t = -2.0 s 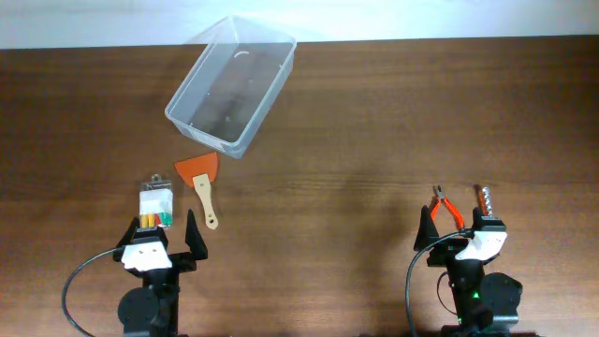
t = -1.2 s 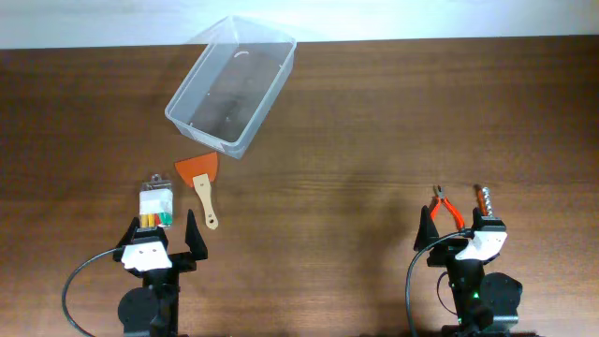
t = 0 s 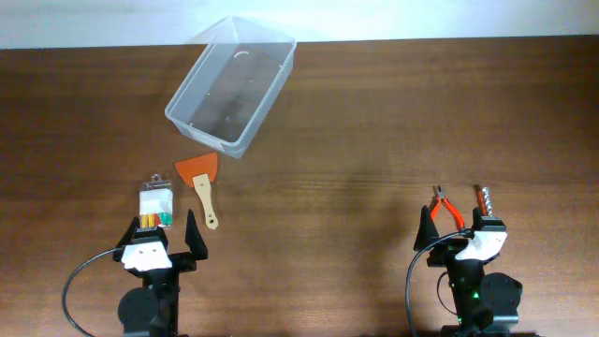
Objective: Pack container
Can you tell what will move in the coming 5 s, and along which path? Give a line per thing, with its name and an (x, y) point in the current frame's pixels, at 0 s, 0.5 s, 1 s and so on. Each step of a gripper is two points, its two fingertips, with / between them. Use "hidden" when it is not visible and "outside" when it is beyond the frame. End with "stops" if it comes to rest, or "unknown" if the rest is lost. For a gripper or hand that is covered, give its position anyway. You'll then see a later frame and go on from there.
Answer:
clear plastic container: (232, 88) (232, 88) (232, 88) (232, 88) (232, 88) (232, 88) (233, 88) (234, 87) (239, 89) (246, 93) (252, 92)
robot's left gripper: (138, 219)/(188, 212) (138, 219)/(188, 212) (124, 208)/(178, 200) (79, 75)/(147, 71) (110, 78)/(169, 78) (139, 104)/(188, 90) (175, 141)/(210, 116) (187, 138)/(210, 116) (191, 142)/(210, 120) (201, 143)/(207, 135) (206, 139)/(207, 138)
robot's right gripper: (426, 208)/(472, 209) (426, 208)/(472, 209) (429, 196)/(477, 193) (438, 66)/(491, 69) (413, 63)/(458, 71) (409, 80)/(454, 82) (408, 88)/(454, 87) (406, 101)/(451, 100) (405, 105)/(450, 104) stops

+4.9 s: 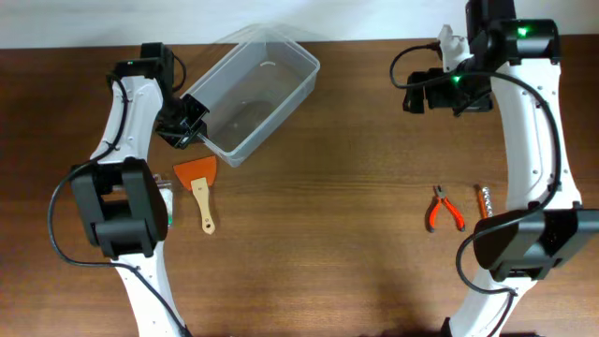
clear plastic container: (251, 95) (257, 80) (302, 99) (313, 120) (324, 128) (321, 142) (321, 150) stops
robot's left gripper: (206, 139)/(207, 138) (208, 127)/(209, 126) (234, 125)/(235, 124) (245, 134)/(246, 133) (251, 137)/(252, 136) (251, 150)/(252, 149) (250, 163)/(252, 162) (238, 163)/(260, 160) (218, 116)/(243, 112) (203, 118)/(236, 118) (204, 145)/(235, 145)
robot's right gripper: (405, 106)/(450, 105) (405, 106)/(450, 105) (407, 107)/(453, 104) (412, 107)/(458, 103) (412, 107)/(458, 103) (412, 107)/(458, 103) (412, 107)/(458, 103) (412, 107)/(458, 103) (412, 97)/(458, 93) (413, 100)/(459, 96) (416, 101)/(462, 95)

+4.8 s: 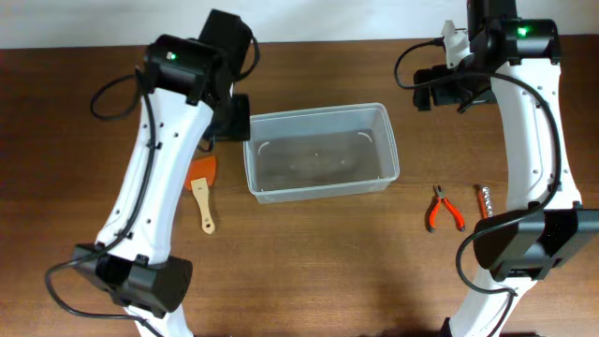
orange scraper with wooden handle: (198, 187) (198, 187) (198, 187) (198, 187) (198, 187) (198, 187) (198, 186) (198, 184) (196, 137) (245, 127) (294, 117)
robot's left gripper: (204, 137)/(236, 136) (195, 173)/(225, 171) (178, 200)/(202, 192) (189, 212)/(212, 205) (191, 202)/(214, 196) (195, 214)/(217, 208) (203, 212)/(208, 210) (202, 206)/(208, 204) (194, 154)/(201, 152) (256, 111)/(263, 113) (286, 125)/(292, 130)
robot's right gripper: (415, 102)/(462, 96) (415, 107)/(461, 100) (411, 123)/(455, 117) (410, 127)/(454, 121) (410, 127)/(454, 121) (410, 127)/(454, 121) stops

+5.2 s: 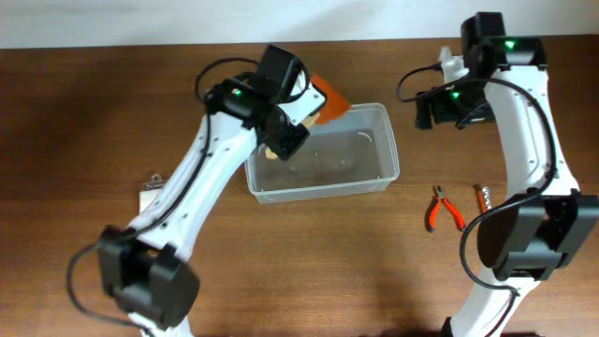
orange scraper with wooden handle: (311, 113) (318, 149) (318, 162) (318, 167) stops
robot's left gripper: (288, 136)/(293, 140) (297, 159)/(301, 164) (296, 168)/(301, 174) (295, 159)/(307, 175) (249, 93)/(291, 117) (139, 119)/(193, 117) (123, 146)/(174, 139) (134, 189)/(178, 180) (142, 207)/(185, 200) (142, 201)/(184, 195) (144, 207)/(186, 201)
robot's right gripper: (422, 123)/(466, 119) (435, 122)/(480, 120) (435, 122)/(480, 120) (435, 122)/(480, 120) (435, 122)/(479, 120) (432, 121)/(476, 120) stops

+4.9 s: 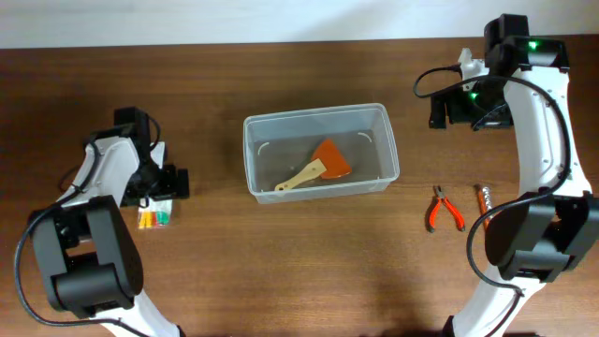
clear pack of coloured pieces: (156, 201) (157, 200) (160, 199) (164, 198) (186, 147) (220, 107) (286, 114) (291, 131) (295, 147) (297, 159) (297, 164)
robot's left gripper: (143, 204)/(185, 198) (146, 213)/(188, 207) (155, 209)/(178, 206) (153, 206)/(177, 203) (139, 153)/(166, 150) (215, 105)/(243, 111) (278, 107)/(306, 116) (285, 140)/(310, 142) (286, 156)/(310, 158) (285, 164)/(308, 166) (282, 164)/(311, 167)

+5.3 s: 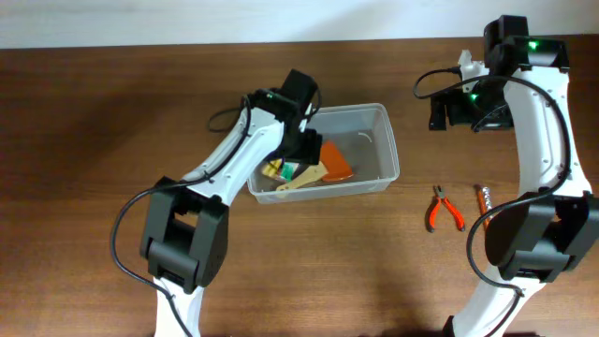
robot's left gripper: (284, 153)/(315, 156) (219, 87)/(259, 86) (88, 101)/(141, 81) stops
robot's right gripper: (431, 127)/(475, 126) (431, 127)/(475, 126) (431, 127)/(475, 126) (446, 129)/(496, 131) (461, 141)/(516, 150) (435, 207)/(482, 215) (426, 208)/(471, 216) (418, 207)/(461, 215) (415, 211)/(457, 220) (415, 211)/(455, 219) (412, 211)/(444, 220)

